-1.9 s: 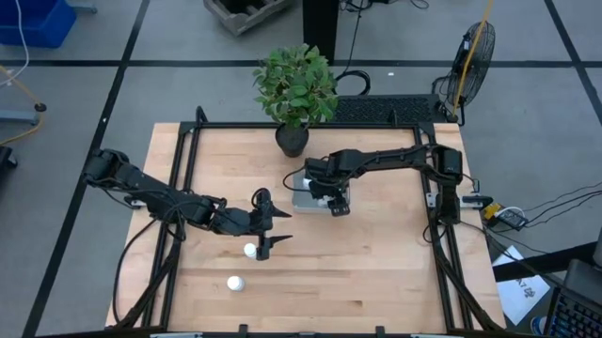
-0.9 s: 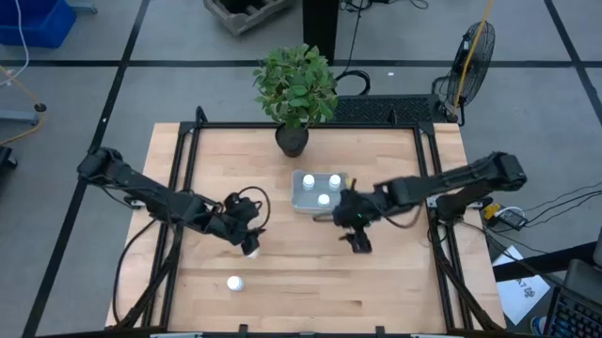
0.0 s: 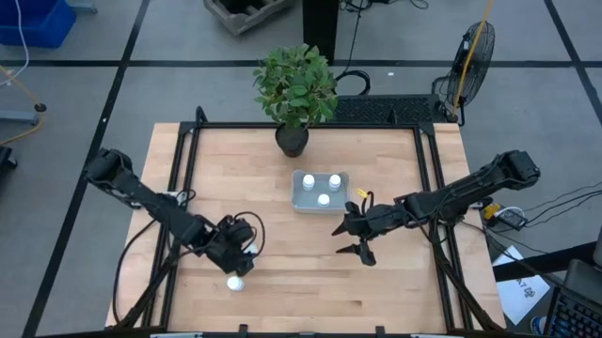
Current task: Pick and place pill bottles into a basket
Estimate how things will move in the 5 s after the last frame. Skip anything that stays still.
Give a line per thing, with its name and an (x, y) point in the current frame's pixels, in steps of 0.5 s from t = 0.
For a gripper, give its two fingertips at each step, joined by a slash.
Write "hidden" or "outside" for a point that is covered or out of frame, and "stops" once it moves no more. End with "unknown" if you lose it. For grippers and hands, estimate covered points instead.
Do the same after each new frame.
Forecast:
white pill bottle: (250, 251) (250, 251) (251, 250) (263, 246) (278, 229) (293, 212) (308, 194) stops
robot's left gripper: (252, 237)/(259, 255) (248, 238)/(256, 254) (252, 242)/(258, 255) (268, 238)/(271, 248) (291, 210)/(293, 221) (304, 181)/(306, 192) (312, 189)/(313, 199) (311, 191)/(313, 202) (311, 188)/(314, 205) (302, 185)/(304, 204) (262, 235)/(262, 256)

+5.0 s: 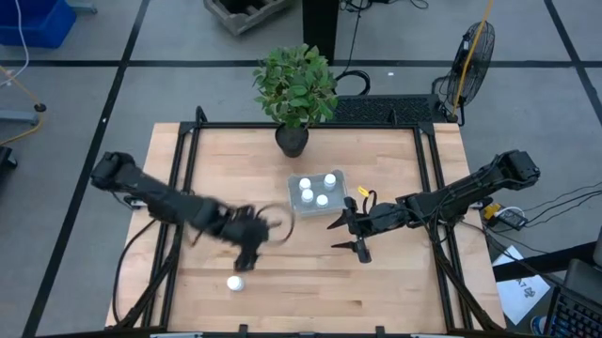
white pill bottle: (236, 284) (236, 284) (236, 284) (236, 284) (236, 284) (236, 283) hidden hidden (314, 177) (322, 173) (317, 177)
robot's left gripper: (262, 235)/(262, 256) (234, 264)/(237, 286) (231, 269)/(235, 291) (233, 269)/(238, 290) (233, 270)/(238, 290) (237, 273)/(239, 285) (256, 247)/(257, 259) (282, 204)/(283, 217) (306, 169)/(307, 181) (322, 165)/(323, 176) (318, 168)/(319, 178)

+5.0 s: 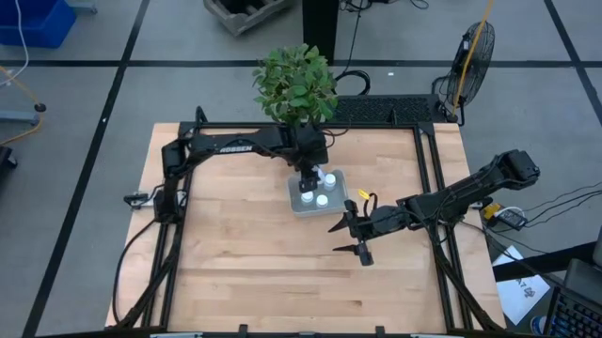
robot's left gripper: (318, 168)/(319, 178) (317, 172)/(318, 182) (316, 175)/(317, 185) (317, 173)/(318, 187) (313, 184)/(312, 196) (299, 250)/(299, 251) (272, 240)/(271, 241) (245, 222)/(245, 222) (236, 214)/(236, 215) (235, 206)/(235, 206) (236, 201)/(235, 205)
robot's right gripper: (332, 249)/(328, 233) (332, 249)/(328, 233) (333, 249)/(329, 233) (333, 249)/(329, 233) (333, 250)/(329, 233) (336, 254)/(335, 253) (356, 238)/(356, 238) (376, 225)/(376, 225) (381, 216)/(381, 216) (380, 208)/(380, 208) (380, 209)/(380, 209)

